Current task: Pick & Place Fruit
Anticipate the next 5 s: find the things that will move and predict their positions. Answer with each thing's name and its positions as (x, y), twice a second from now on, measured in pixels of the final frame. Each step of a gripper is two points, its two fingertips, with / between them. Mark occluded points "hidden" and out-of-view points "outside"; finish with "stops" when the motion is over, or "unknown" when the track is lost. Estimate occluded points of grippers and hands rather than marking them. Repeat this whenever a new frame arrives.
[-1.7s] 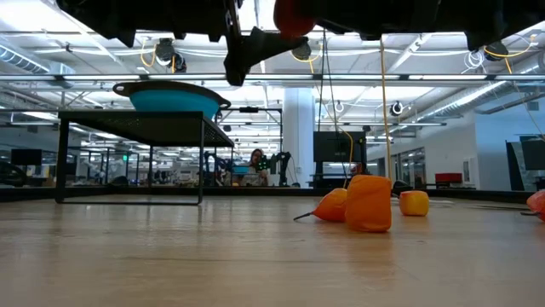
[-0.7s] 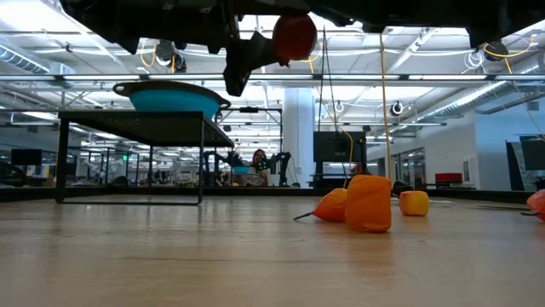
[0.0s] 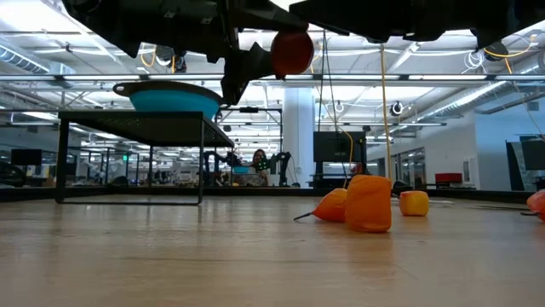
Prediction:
red plush fruit: (292, 53) (291, 57) (290, 63) (291, 69) (287, 58) (266, 42) (244, 27) (228, 44) (204, 66) hidden hidden
robot's left gripper: (301, 55)/(303, 24) (299, 63)/(302, 31) (299, 67)/(303, 36) (299, 72)/(303, 43) (298, 70)/(302, 43) (271, 45)/(275, 22) (250, 22)/(246, 5) (234, 50)/(241, 37) (208, 67)/(218, 59) (180, 88)/(193, 83) (177, 90)/(190, 86)
robot's right gripper: (299, 10)/(290, 12) (312, 28)/(303, 27) (362, 4)/(352, 8) (403, 3)/(403, 3) (429, 9)/(429, 9) (429, 16)/(429, 16) (437, 25)/(437, 25) (425, 28)/(425, 28) (419, 34)/(419, 34) stops

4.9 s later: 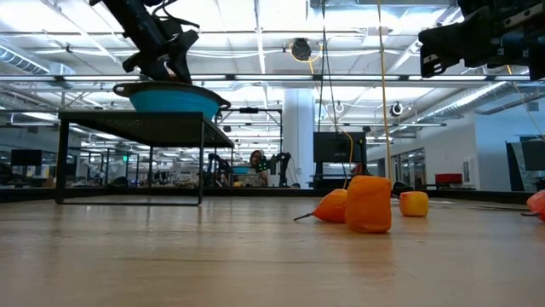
robot's left gripper: (178, 89)/(191, 85) (175, 91)/(190, 87) (173, 91)/(193, 86) (178, 90)/(196, 84) (191, 61)/(204, 50) (214, 20)/outside (204, 32)/(199, 7) (171, 37)/(159, 11) (154, 54)/(139, 29) (152, 62)/(137, 38) (152, 63)/(137, 39)
robot's right gripper: (419, 36)/(419, 36) (419, 35)/(419, 35) (419, 35)/(419, 35) (419, 36)/(419, 36) (419, 36)/(419, 36) (420, 41)/(420, 41) (428, 34)/(428, 34) (429, 34)/(429, 34) (425, 54)/(425, 54) (421, 72)/(421, 72) (389, 106)/(371, 104)

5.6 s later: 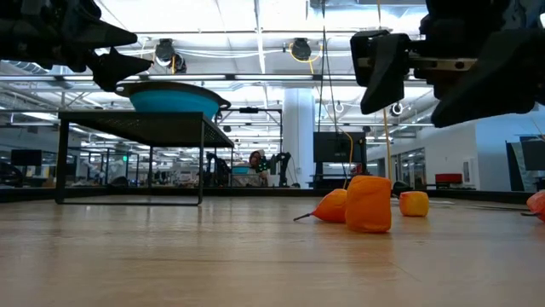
orange cylindrical plush fruit: (369, 204) (367, 204) (365, 204) (364, 204) (342, 124) (321, 45) (306, 10) (295, 7) (280, 2) (272, 5) hidden
robot's right gripper: (426, 118)/(363, 109) (403, 184)/(339, 159) (387, 206)/(327, 183) (377, 211)/(340, 197) (374, 191)/(347, 184) (338, 53)/(317, 54) (315, 4)/outside (297, 26)/(288, 8) (286, 2)/outside outside/(269, 2) outside

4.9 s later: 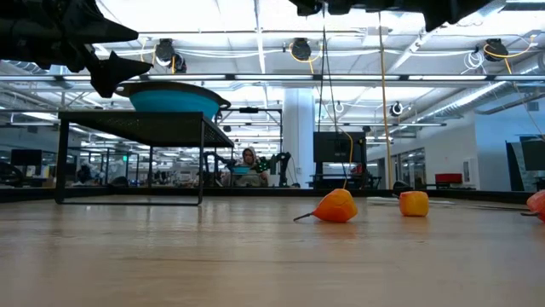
orange cylindrical plush fruit: hidden (258, 0) (244, 9) (241, 18) (239, 25) (240, 25) (239, 25) (238, 28) (238, 32) stops
robot's left gripper: (152, 66)/(138, 37) (167, 55)/(152, 24) (195, 42)/(178, 7) (234, 47)/(221, 14) (239, 43)/(227, 7) (241, 57)/(234, 14) (243, 50)/(236, 4) (243, 49)/(237, 2) (242, 59)/(238, 12) (242, 54)/(239, 16) (241, 41)/(239, 19)
robot's right gripper: outside outside (245, 9)/(242, 12) (240, 22)/(239, 25) (239, 27)/(239, 29) (240, 25)/(240, 25) (239, 28)/(240, 27) stops

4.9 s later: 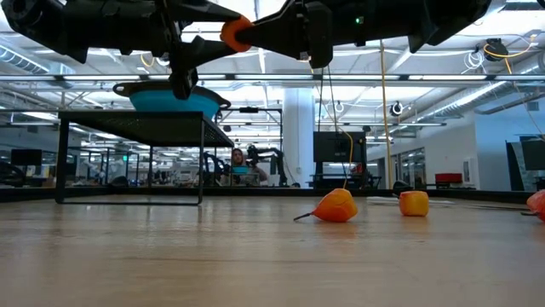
orange cylindrical plush fruit: (238, 33) (237, 42) (236, 51) (236, 52) (236, 53) (236, 52) (236, 52) (236, 50) (236, 42) (232, 25) (227, 13)
robot's left gripper: (241, 41)/(239, 18) (240, 48)/(238, 26) (239, 57)/(238, 35) (239, 60)/(237, 39) (238, 60)/(237, 39) (239, 57)/(237, 36) (239, 57)/(237, 36) (239, 57)/(237, 36) (239, 41)/(234, 22) (239, 37)/(234, 25) outside
robot's right gripper: (237, 32)/(239, 29) (238, 40)/(240, 36) (241, 48)/(244, 38) (267, 57)/(268, 49) (320, 69)/(320, 69) (375, 41)/(375, 41) (422, 26)/(422, 26) (431, 35)/(431, 35) (427, 64)/(427, 64) stops

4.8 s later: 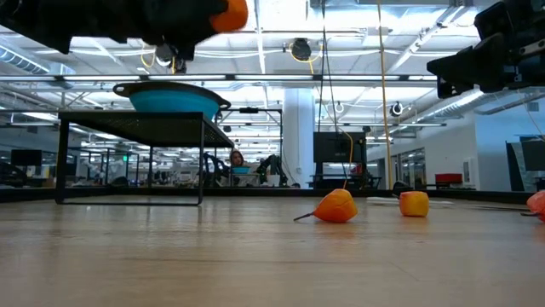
orange cylindrical plush fruit: (227, 13) hidden hidden (238, 12) (233, 37) (209, 58) (201, 68) (193, 79) (187, 87) hidden hidden
robot's left gripper: (233, 16)/(225, 4) outside outside (240, 16)/outside (235, 37)/(241, 29) (208, 60)/(215, 58) (186, 85)/(194, 84) (186, 88)/(194, 86) (186, 89)/(196, 86) (181, 91)/(195, 88) (182, 90)/(195, 86)

